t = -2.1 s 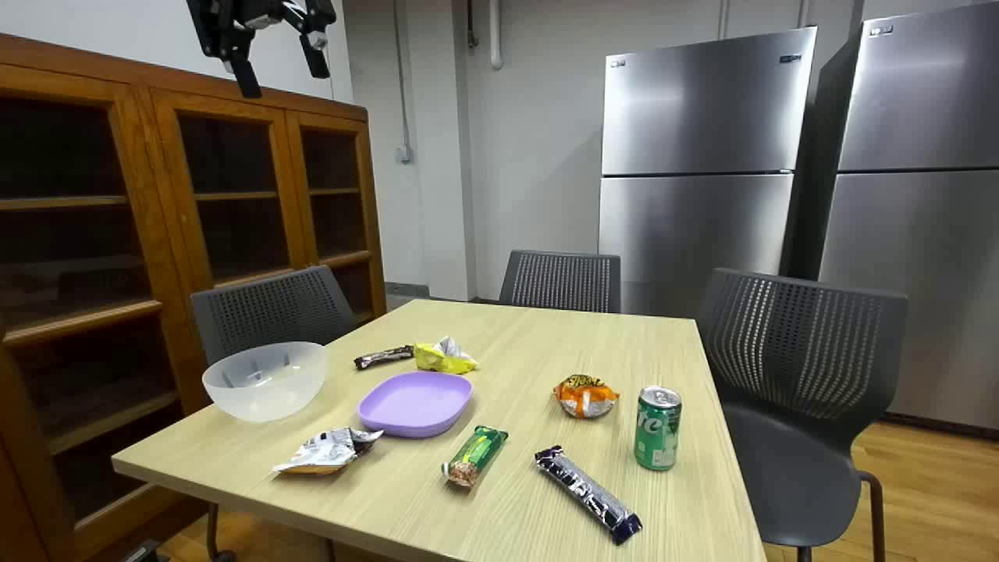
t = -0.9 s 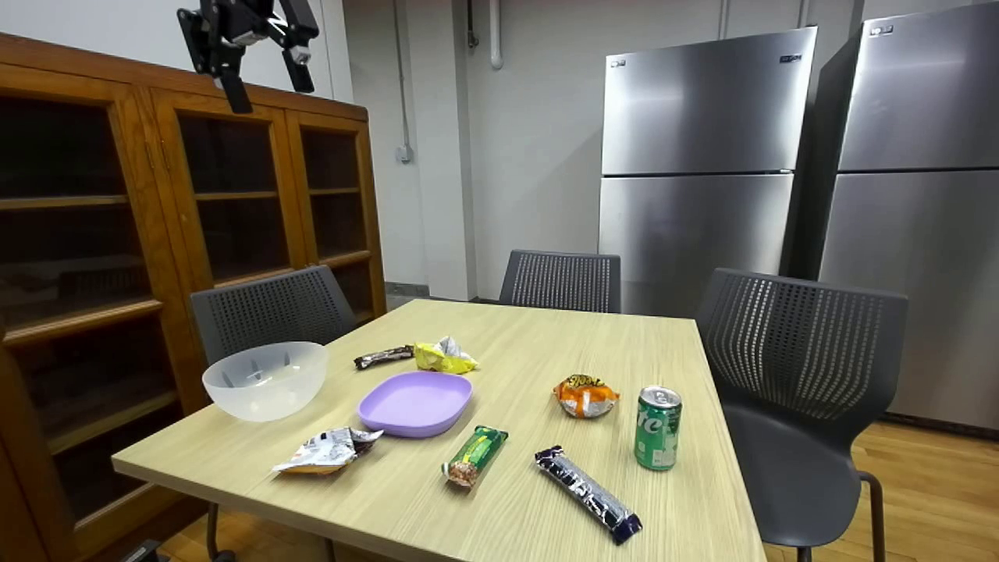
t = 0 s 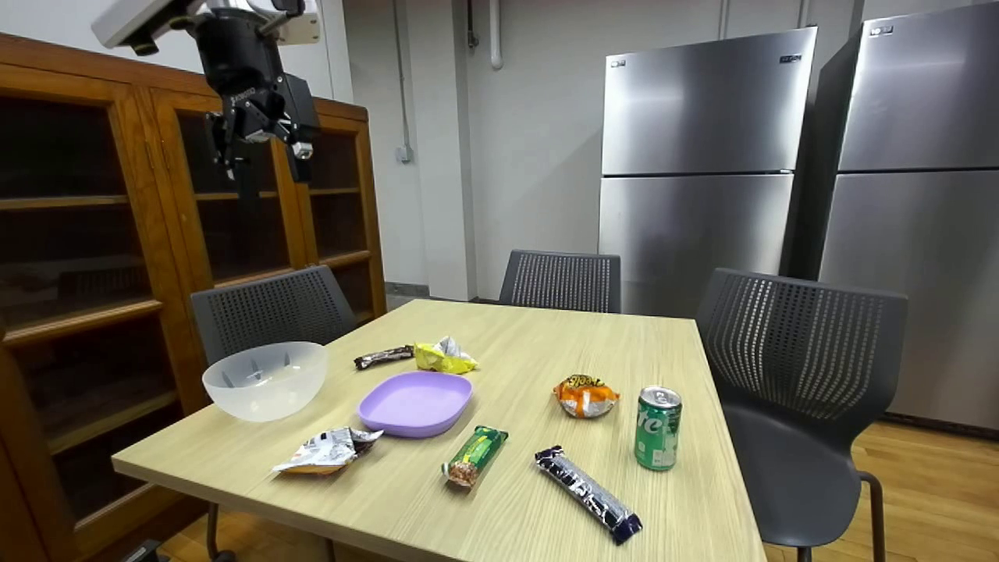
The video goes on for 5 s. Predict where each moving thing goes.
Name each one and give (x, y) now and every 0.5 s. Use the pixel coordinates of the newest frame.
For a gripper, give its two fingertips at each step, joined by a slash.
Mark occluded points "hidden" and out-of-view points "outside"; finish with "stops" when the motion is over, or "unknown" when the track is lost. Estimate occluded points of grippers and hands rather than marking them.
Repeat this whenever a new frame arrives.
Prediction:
gripper: (308, 182)/(255, 199) (320, 220)/(269, 234) (323, 225)/(272, 238) (335, 232)/(282, 245) (371, 282)/(310, 297) (376, 302)/(315, 319) (370, 326)/(315, 347) (360, 356)/(313, 382) (359, 388)/(315, 416) (356, 407)/(312, 436) (353, 417)/(309, 447)

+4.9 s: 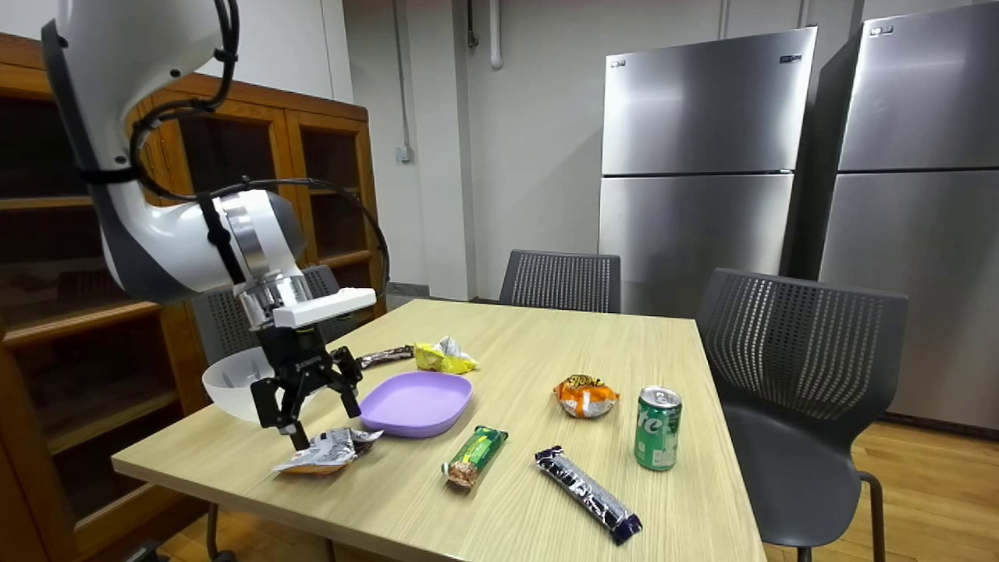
silver and orange snack bag: (326, 451) (326, 451) (326, 451) (327, 451) (332, 448) (329, 430) (326, 376) (313, 328) (276, 308) (249, 306) (242, 319)
gripper: (353, 416)/(308, 446) (355, 419)/(312, 448) (361, 420)/(319, 448) (356, 431)/(338, 444) (353, 436)/(353, 436) (350, 421)/(350, 421) (349, 367)/(348, 367) (335, 322)/(334, 322) (295, 301)/(295, 302) (266, 299)/(265, 299) (259, 316)/(259, 316)

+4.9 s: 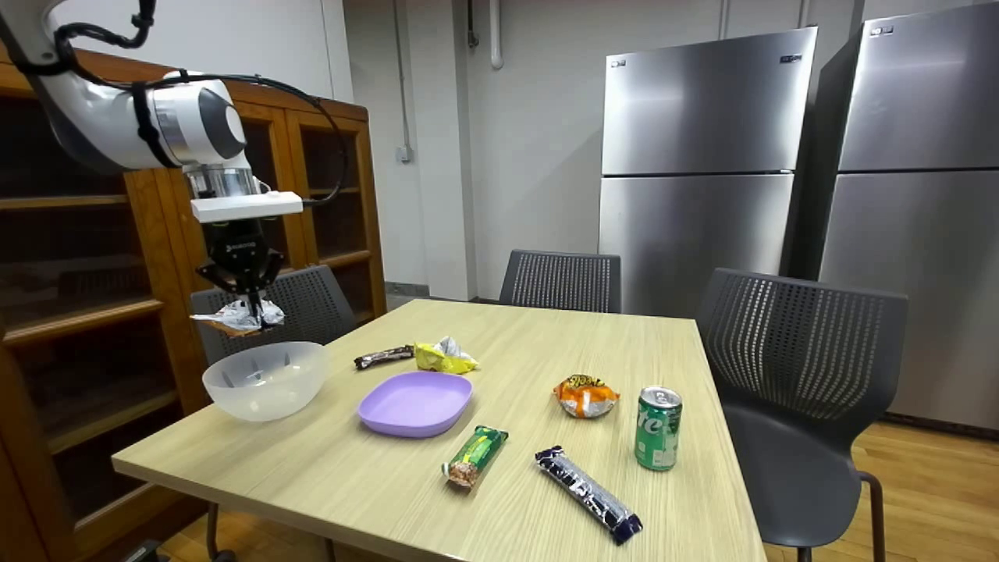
silver and orange snack bag: (242, 317) (245, 333) (253, 363) (262, 398) stops
gripper: (259, 313)/(259, 313) (261, 333)/(261, 333) (269, 334)/(260, 337) (288, 320)/(248, 330) (322, 288)/(270, 300) (323, 290)/(271, 302) (323, 290)/(271, 302) (328, 294)/(276, 306) (373, 308)/(323, 316) (408, 317)/(360, 322) (425, 329)/(380, 332)

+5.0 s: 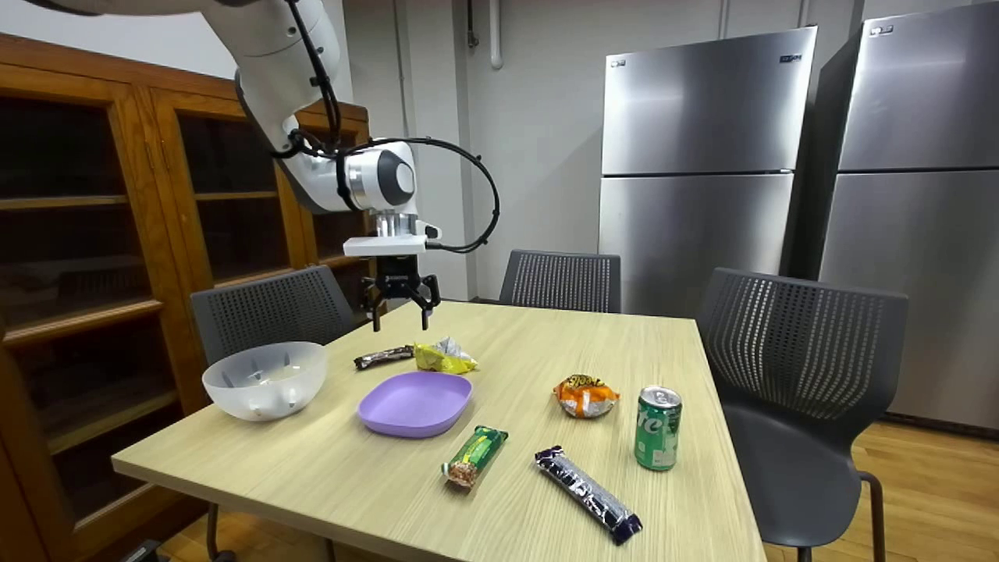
yellow Lay's chip bag: (445, 357) (445, 357) (445, 357) (445, 357) (445, 357) (443, 357) (431, 339) (415, 310) (387, 290) (351, 290) (314, 302)
gripper: (425, 329)/(380, 332) (440, 334)/(398, 333) (453, 340)/(412, 338) (455, 347)/(415, 346) (449, 349)/(426, 348) (437, 350)/(437, 350) (435, 343)/(434, 342) (416, 304)/(415, 304) (386, 275)/(385, 275) (353, 274)/(352, 274) (315, 290)/(315, 290)

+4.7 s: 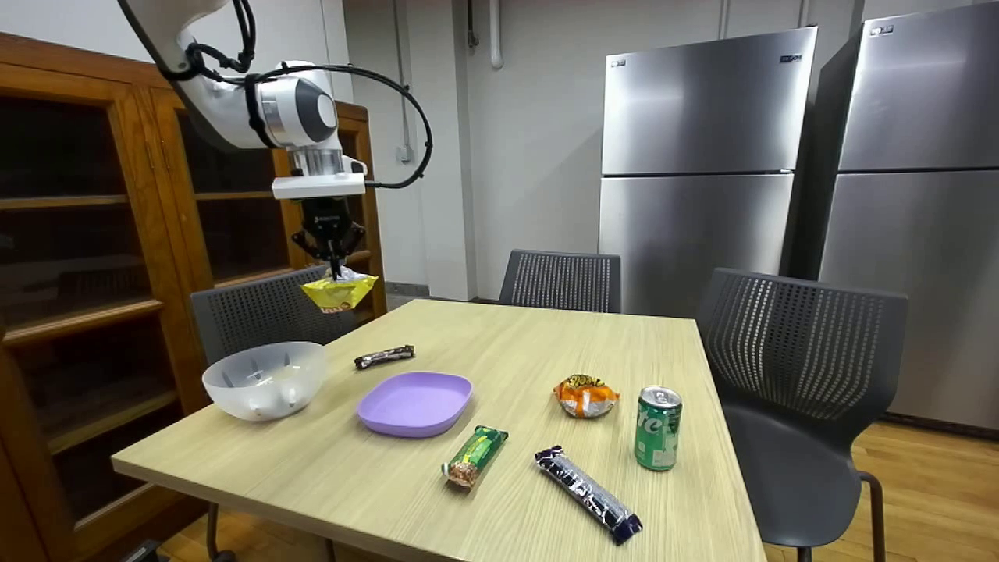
yellow Lay's chip bag: (339, 290) (301, 308) (277, 322) (263, 337) (263, 355) (270, 365) stops
gripper: (340, 279)/(339, 279) (304, 295)/(303, 296) (281, 308)/(280, 308) (271, 320)/(270, 320) (268, 334)/(267, 335) (282, 328)/(252, 339) (316, 308)/(267, 324) (327, 307)/(278, 322) (327, 307)/(278, 322) (327, 308)/(278, 323) (327, 321)/(276, 328)

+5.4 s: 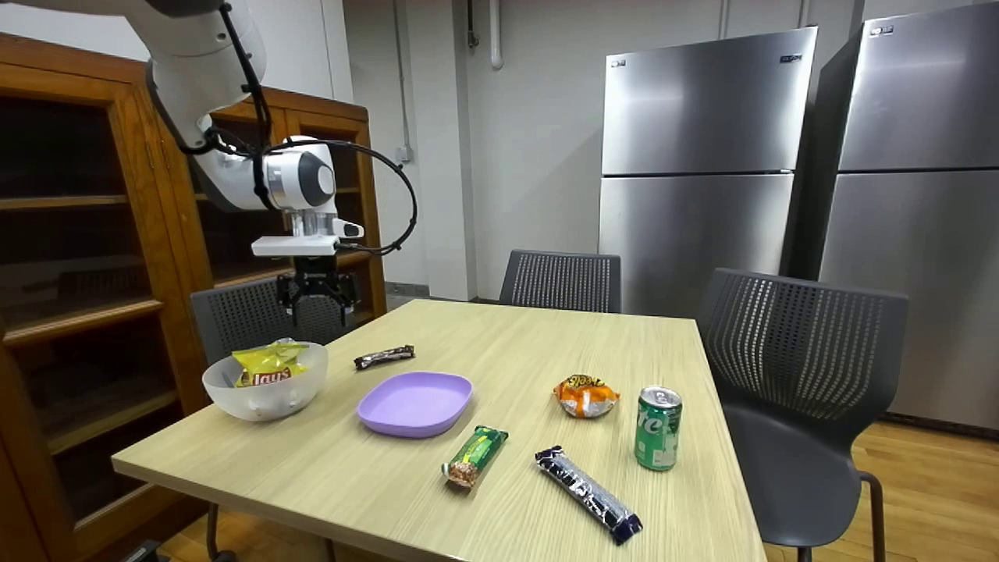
gripper: (346, 325)/(301, 327) (361, 325)/(326, 323) (363, 332)/(338, 327) (371, 347)/(347, 341) (378, 355)/(357, 349) (380, 362)/(361, 356) stops

